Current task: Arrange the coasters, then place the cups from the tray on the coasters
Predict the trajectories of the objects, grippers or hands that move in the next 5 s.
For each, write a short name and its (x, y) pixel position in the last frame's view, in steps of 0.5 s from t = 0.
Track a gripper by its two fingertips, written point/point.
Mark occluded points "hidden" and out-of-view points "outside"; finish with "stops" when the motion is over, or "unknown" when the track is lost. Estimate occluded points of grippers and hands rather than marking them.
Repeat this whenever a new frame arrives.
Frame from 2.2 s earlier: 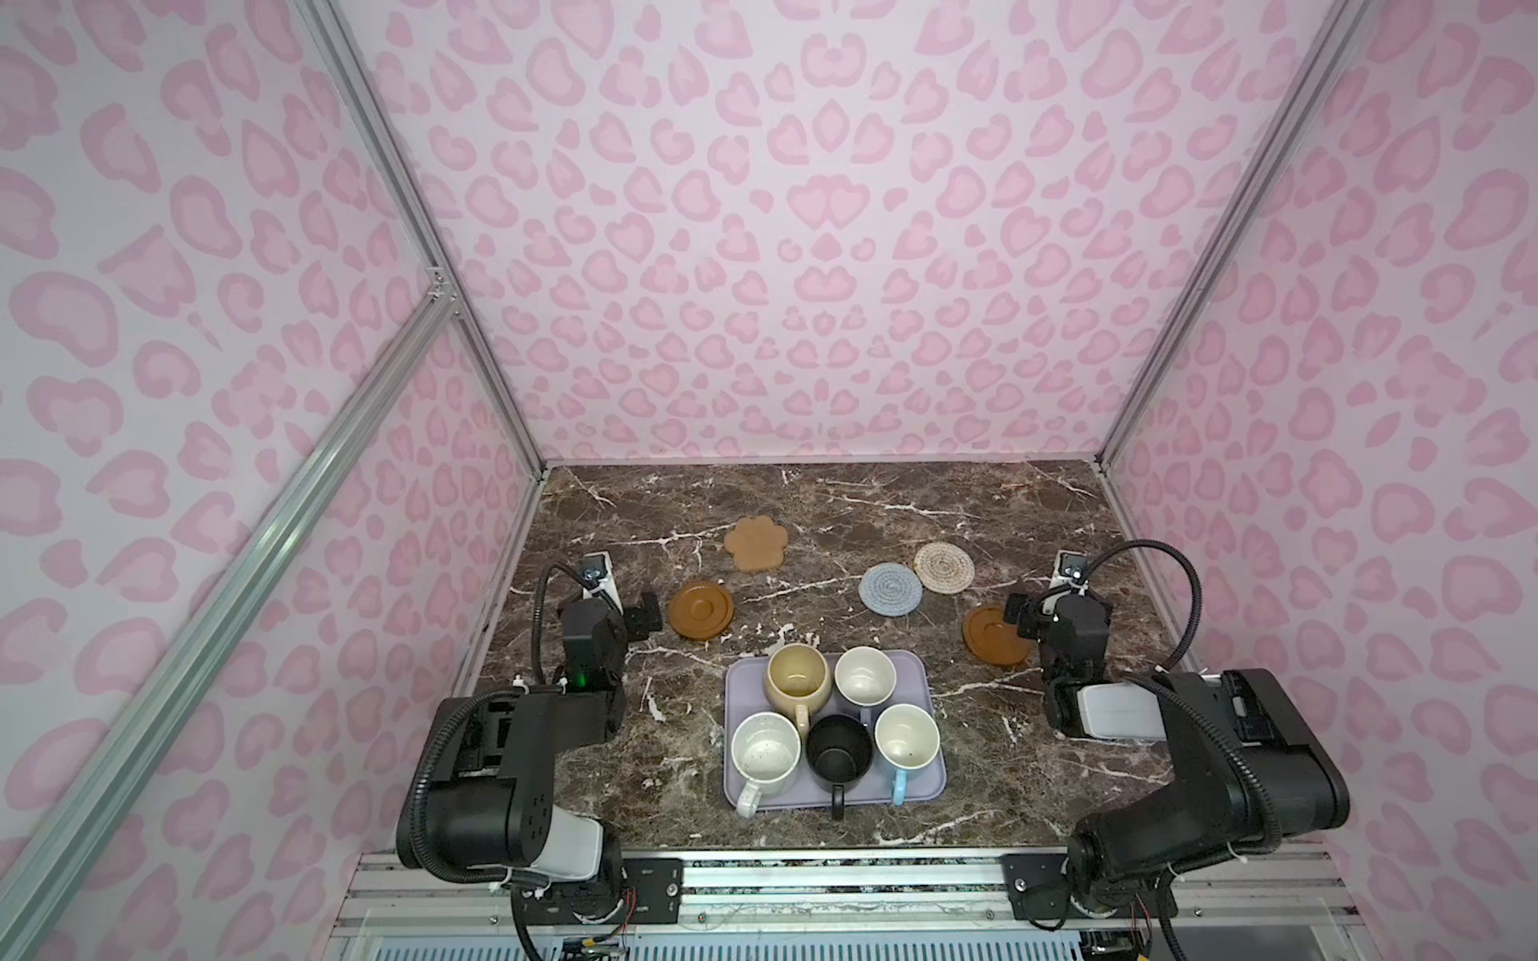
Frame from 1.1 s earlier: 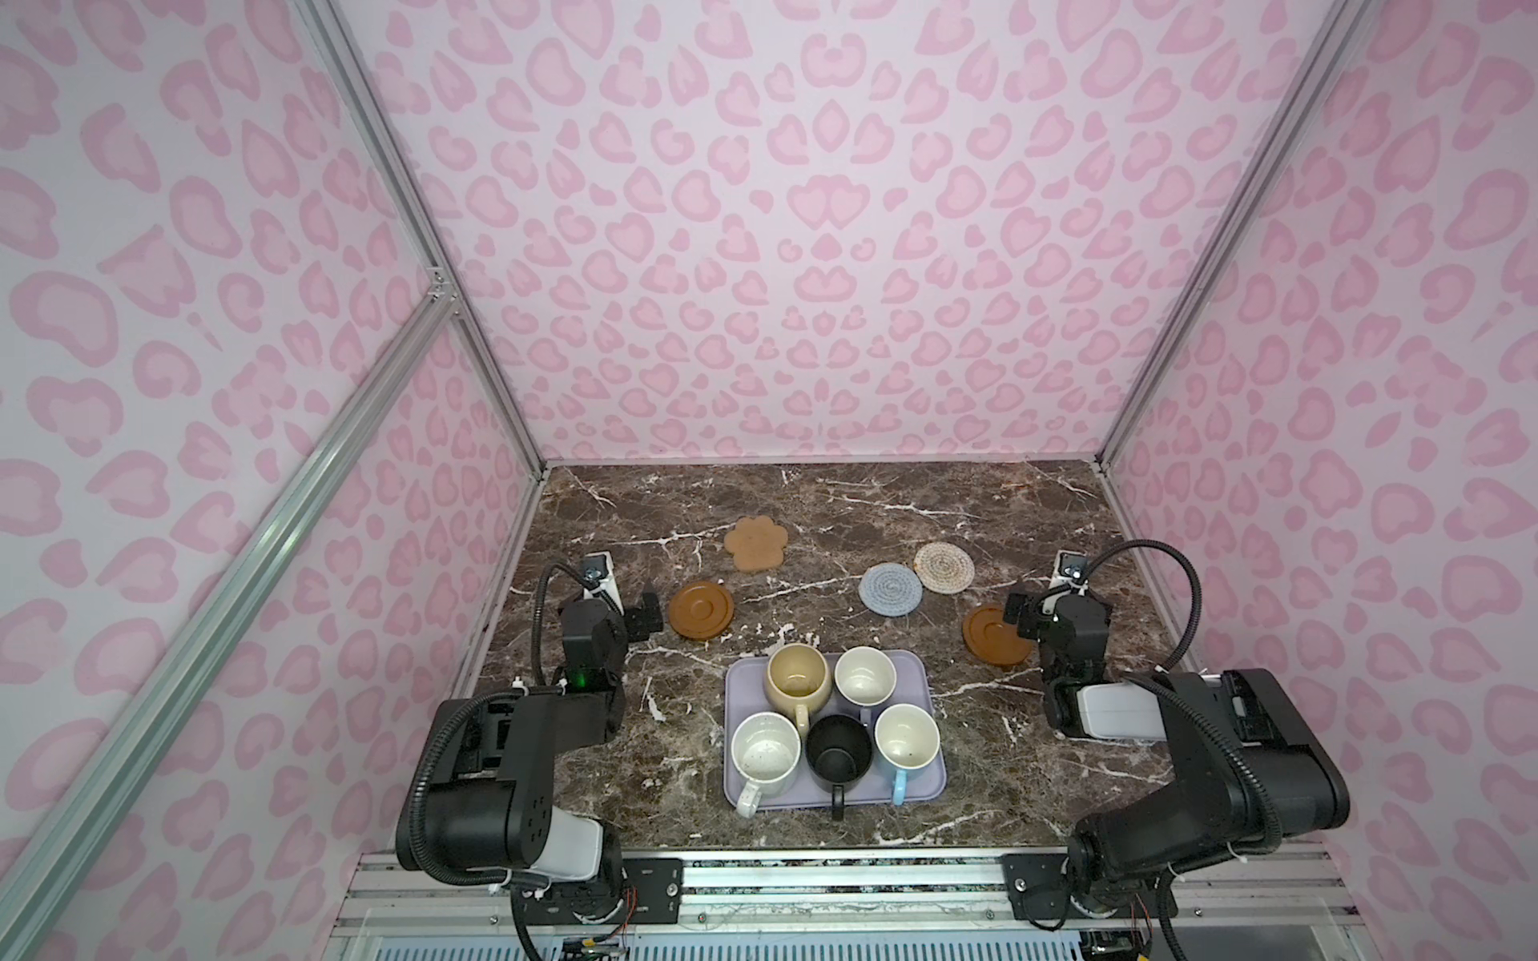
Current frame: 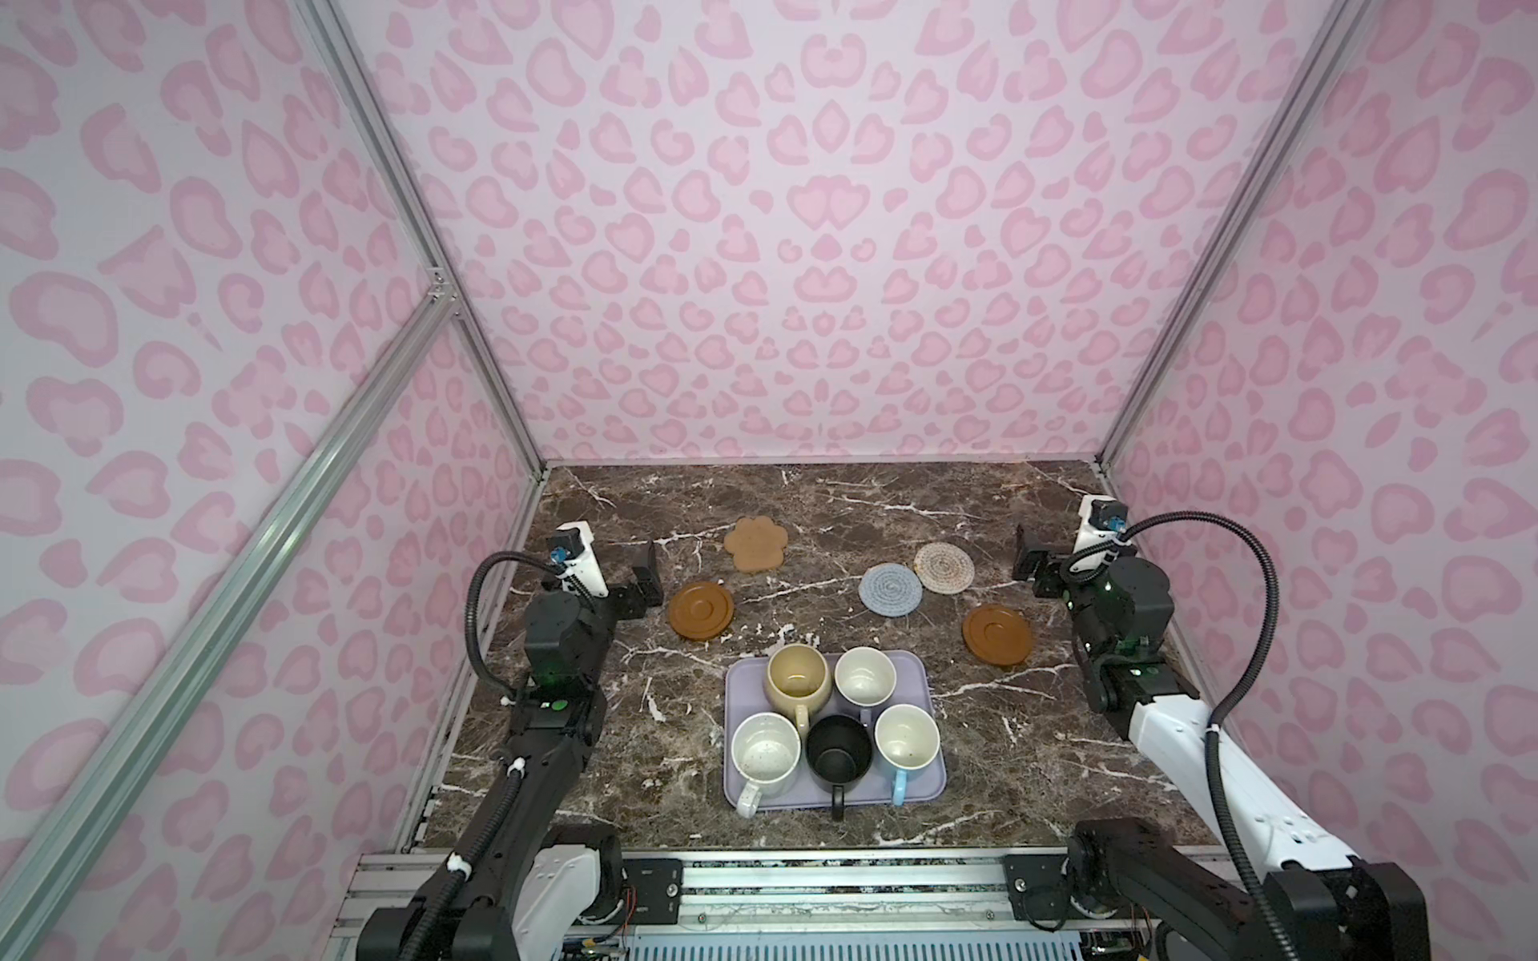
robot's left gripper: (588, 548)/(650, 542) (606, 543)/(656, 524) (673, 584)/(722, 567) (689, 604)/(718, 595) (703, 614)/(726, 607) (707, 595)/(729, 588) (704, 585)/(725, 578) (701, 583)/(724, 575) (698, 562)/(742, 548) (710, 535)/(760, 521) (728, 546)/(778, 536)
robot's right gripper: (1020, 526)/(1088, 528) (964, 516)/(1011, 522) (860, 528)/(910, 515) (811, 551)/(855, 532) (800, 565)/(843, 546) (794, 571)/(836, 552) (794, 572)/(836, 553) (794, 569)/(838, 549) (800, 561)/(849, 540) (828, 546)/(876, 530) (830, 552)/(878, 537)

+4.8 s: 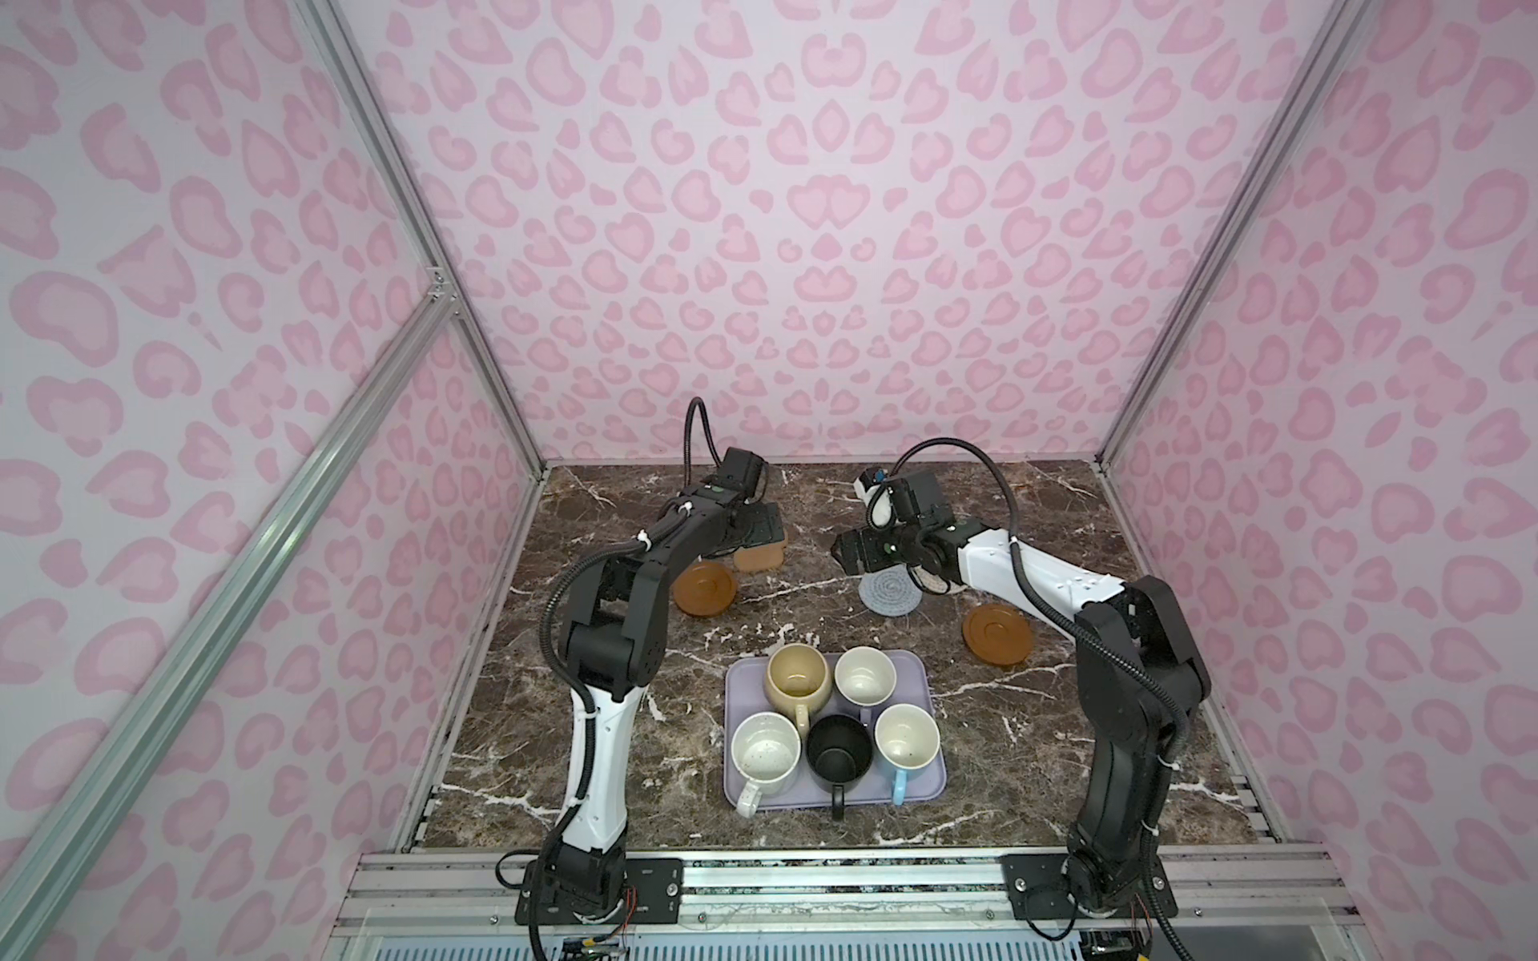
robot's left gripper: (722, 541)/(773, 530) (733, 554)/(783, 545) (740, 555)/(786, 550) (747, 563)/(793, 558) (754, 584)/(799, 580) (752, 591)/(797, 587) (749, 568)/(802, 561) (796, 565)/(850, 561) (798, 577)/(852, 574) (792, 574)/(846, 569) (780, 568)/(833, 561)
robot's right gripper: (832, 552)/(879, 537) (832, 551)/(879, 537) (834, 550)/(881, 537) (836, 551)/(883, 538) (834, 551)/(881, 539) (833, 551)/(879, 540) (841, 552)/(888, 541) (874, 579)/(923, 571) (887, 596)/(921, 593) (881, 590)/(901, 589) (860, 571)/(875, 570)

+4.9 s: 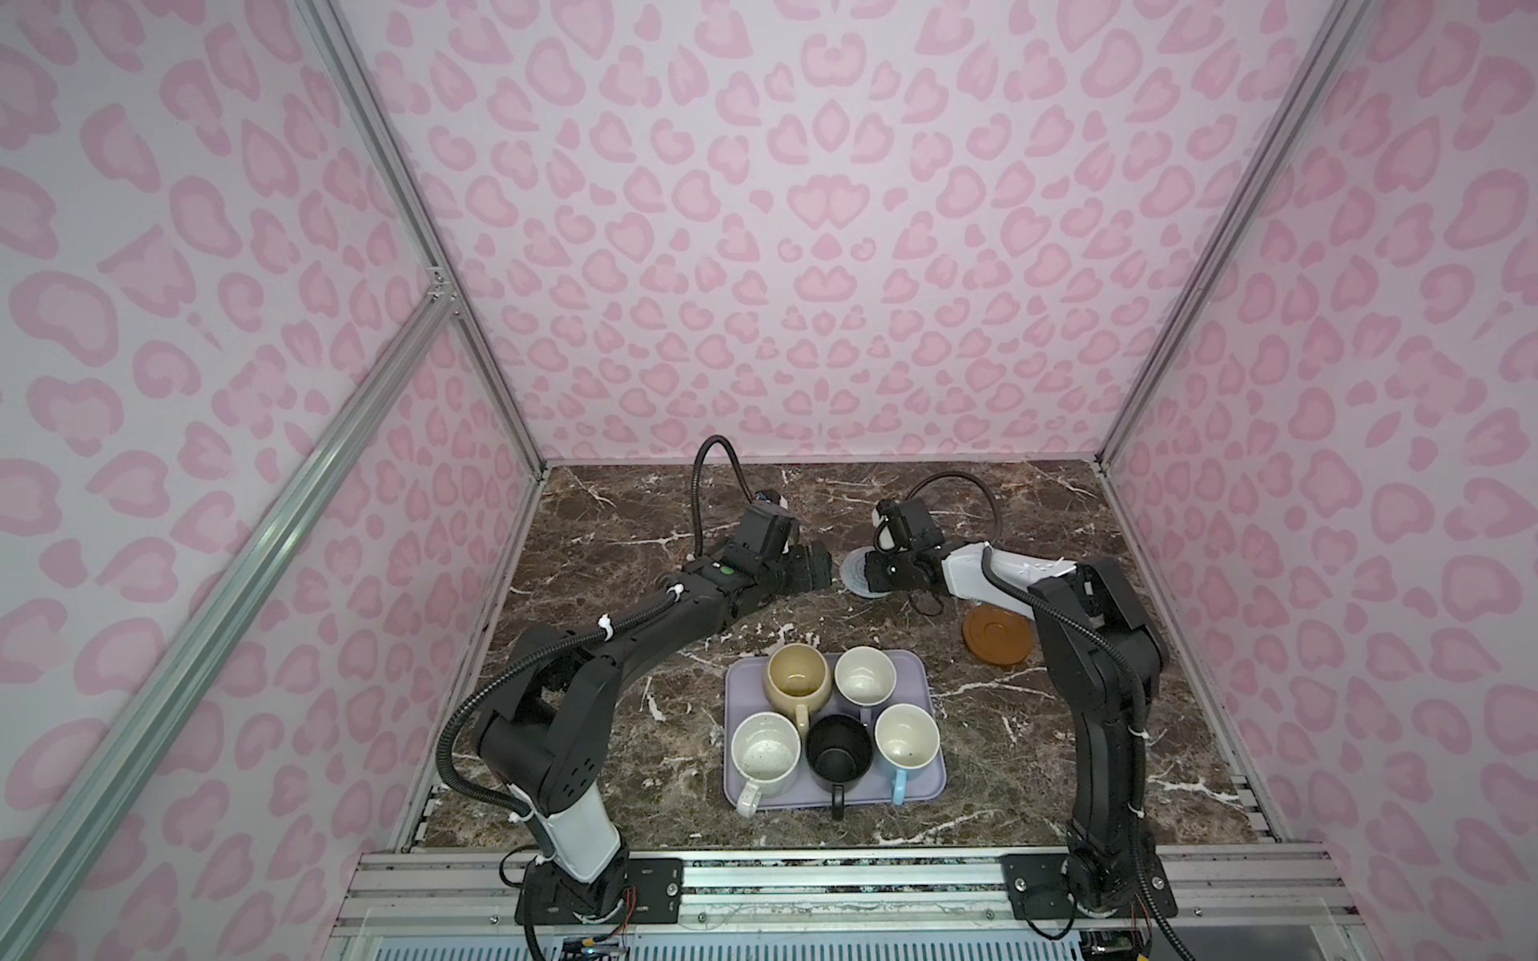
robot's left gripper: (779, 568)/(832, 561) (774, 566)/(826, 558) (774, 566)/(826, 558) (769, 552)/(822, 544) (786, 563)/(842, 564) (818, 540)/(871, 542) (851, 545)/(905, 549) (857, 546)/(912, 547) stops
robot's right gripper: (864, 576)/(881, 574) (846, 564)/(861, 562) (847, 561)/(864, 559) (850, 535)/(876, 532) (896, 568)/(952, 560) (945, 578)/(1007, 581) (949, 577)/(999, 584) (952, 562)/(992, 572) (945, 563)/(976, 570) (937, 565)/(967, 571) (927, 568)/(957, 572)

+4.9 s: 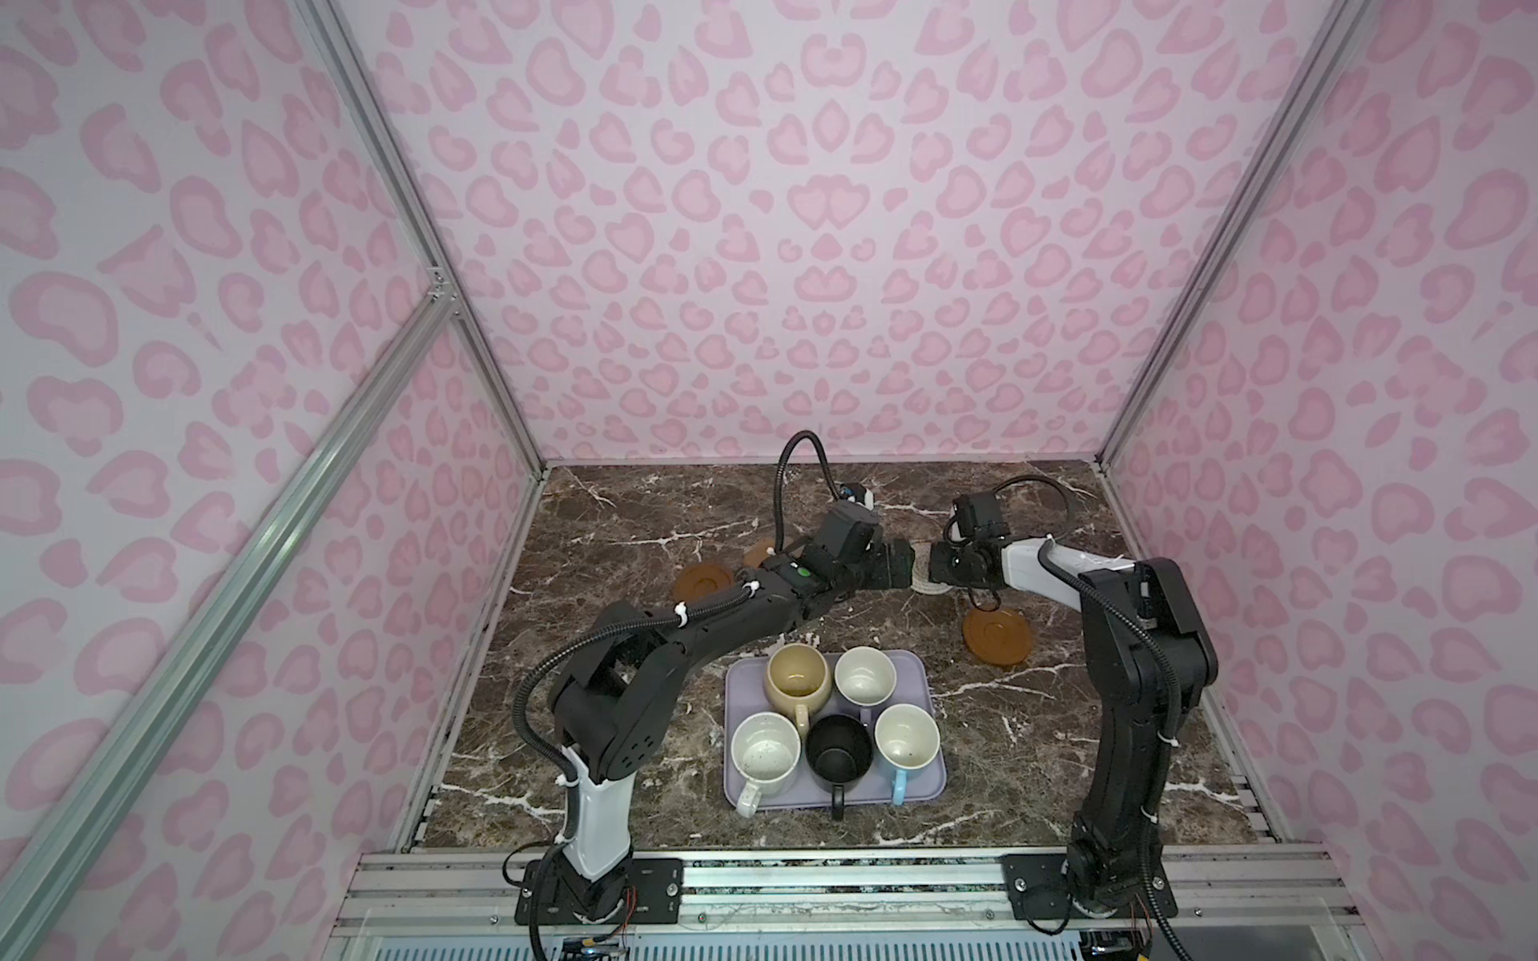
round brown wooden coaster: (997, 634) (997, 634) (997, 634) (997, 634) (997, 634) (997, 634) (997, 634) (997, 634) (995, 613) (996, 595) (997, 581)
robot's left gripper: (860, 555)/(914, 555) (854, 558)/(909, 558) (851, 560)/(906, 559) (845, 558)/(900, 558) (869, 580)/(926, 589) (902, 610)/(958, 624) (906, 607)/(963, 621) (898, 603)/(956, 615) (889, 598)/(947, 609) stops
robot's right gripper: (928, 568)/(957, 572) (925, 567)/(954, 571) (924, 567)/(953, 571) (924, 545)/(965, 550) (934, 572)/(993, 578) (962, 627)/(1018, 635) (960, 631)/(999, 636) (961, 627)/(990, 631) (963, 607)/(986, 610) (965, 581)/(986, 586) (965, 573)/(986, 577)

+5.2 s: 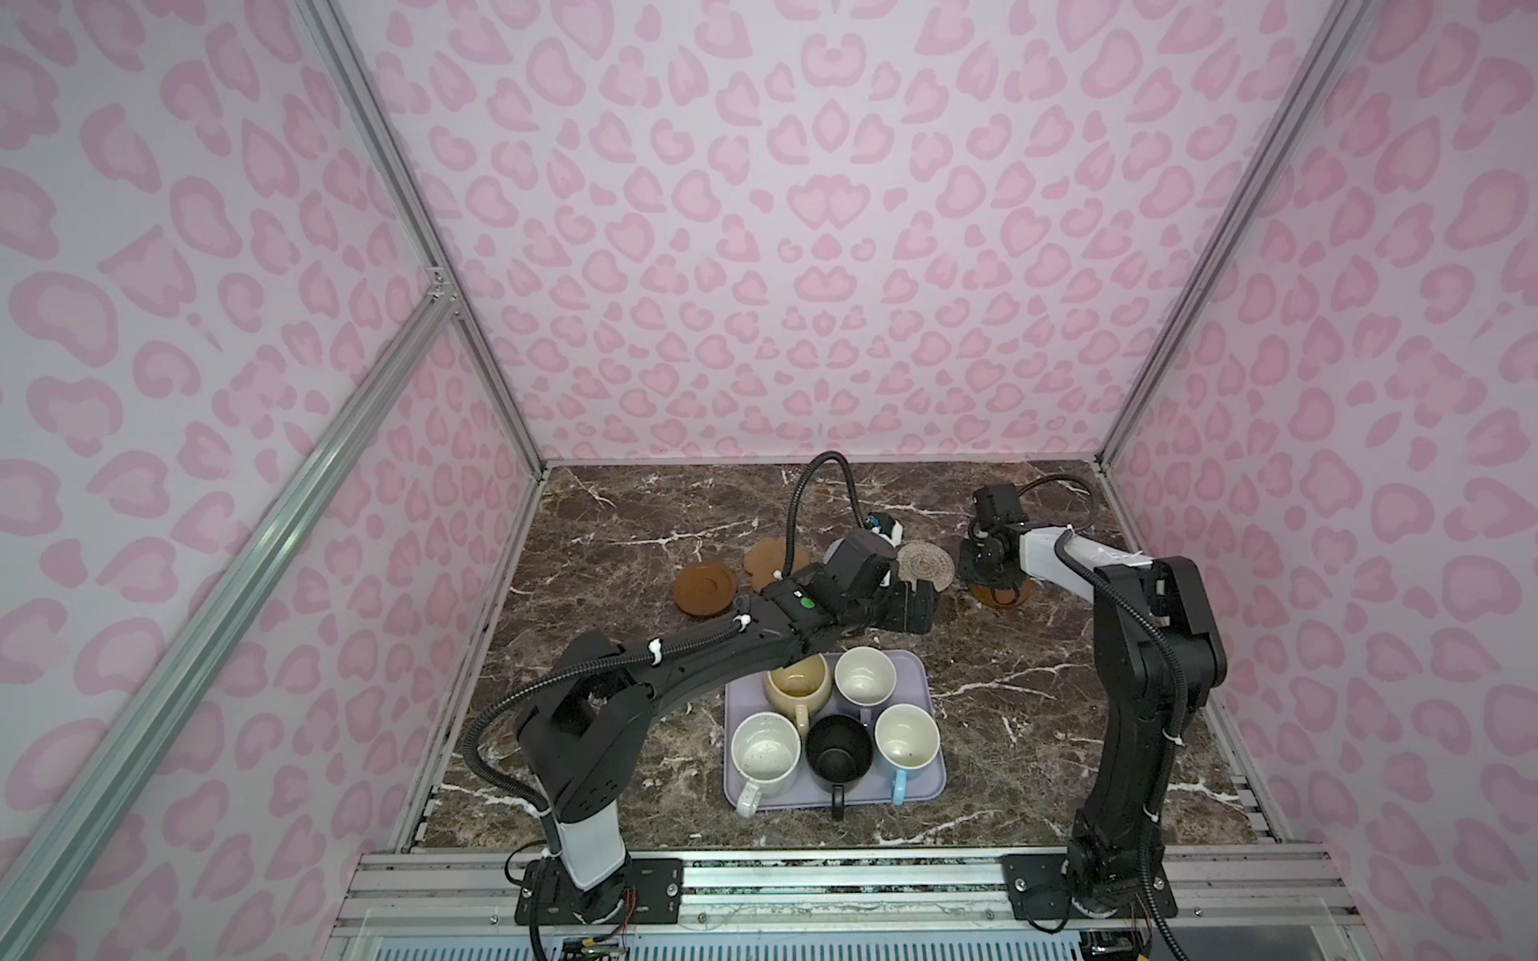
robot's left gripper: (882, 590)/(939, 599) (881, 591)/(938, 600) (878, 591)/(935, 600) (857, 590)/(915, 597) (780, 585)/(840, 582) (776, 637)/(827, 633) (772, 692)/(818, 696) (773, 697)/(814, 701) (775, 703)/(810, 708) (780, 704)/(807, 708) (787, 707)/(811, 710)
robot's right gripper: (966, 573)/(986, 577) (965, 570)/(986, 574) (961, 573)/(987, 577) (943, 567)/(1002, 574) (898, 599)/(958, 580) (882, 617)/(933, 585) stops

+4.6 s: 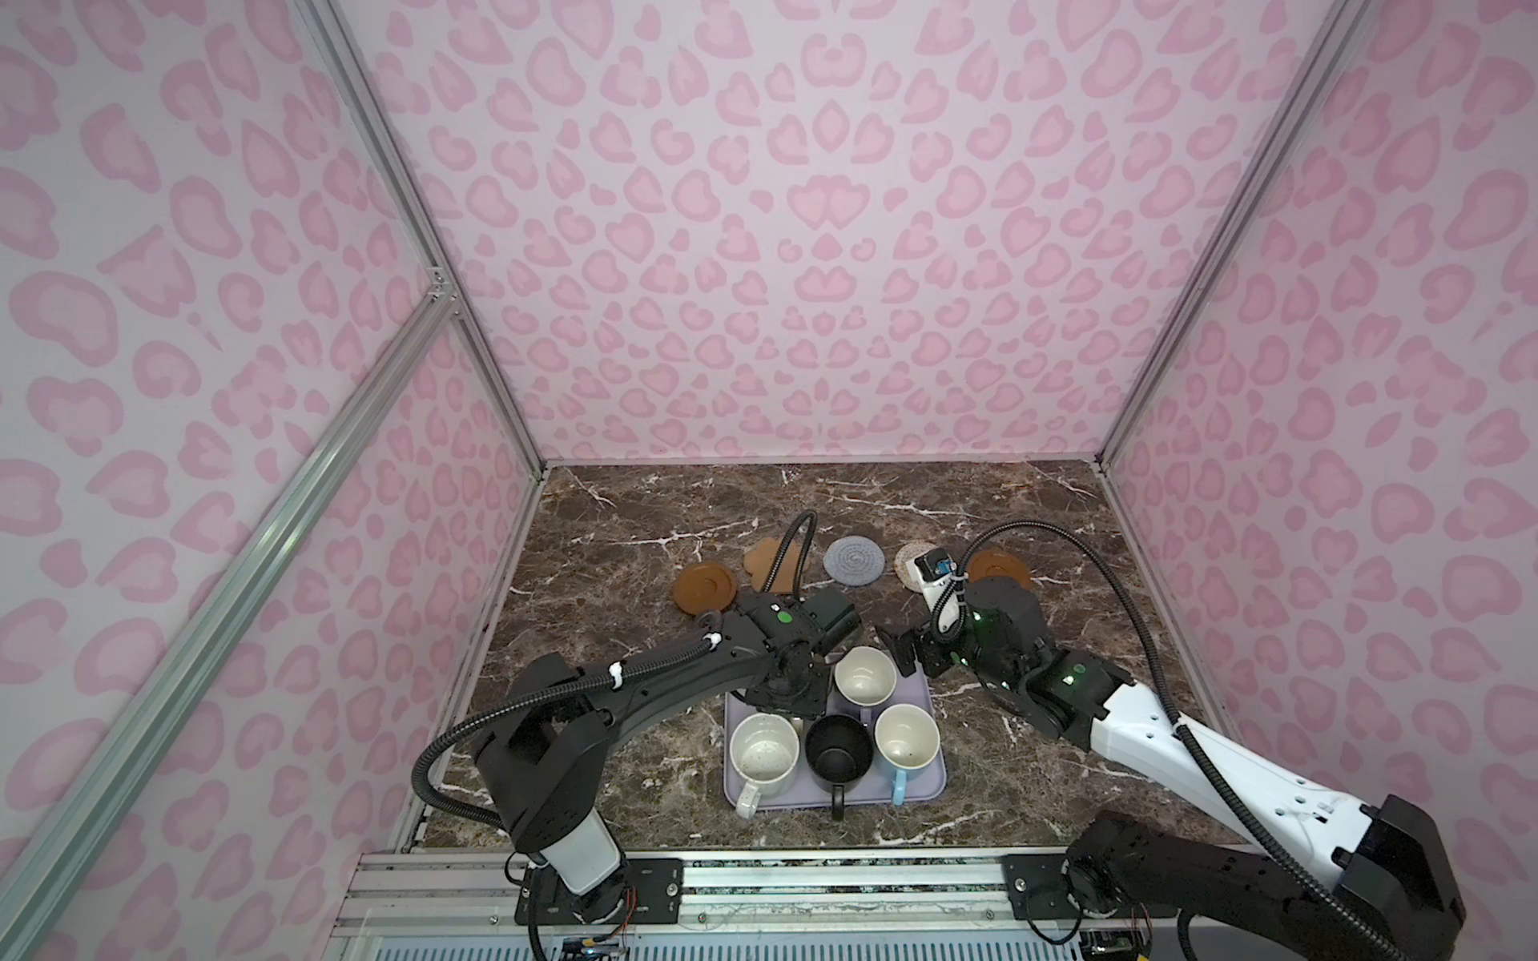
robot's left gripper: (783, 704)/(806, 708) (789, 708)/(812, 711) (795, 711)/(809, 713) (795, 707)/(807, 708) (790, 701)/(802, 702) (780, 694)/(791, 696) (756, 660)/(768, 661) (732, 607)/(744, 606) (707, 590)/(718, 589) stops
robot's right gripper: (877, 628)/(928, 597) (877, 628)/(929, 597) (877, 627)/(929, 596) (875, 628)/(925, 597) (873, 628)/(923, 597) (871, 629)/(919, 598) (851, 625)/(896, 595) (797, 600)/(840, 571) (775, 590)/(817, 562) stops

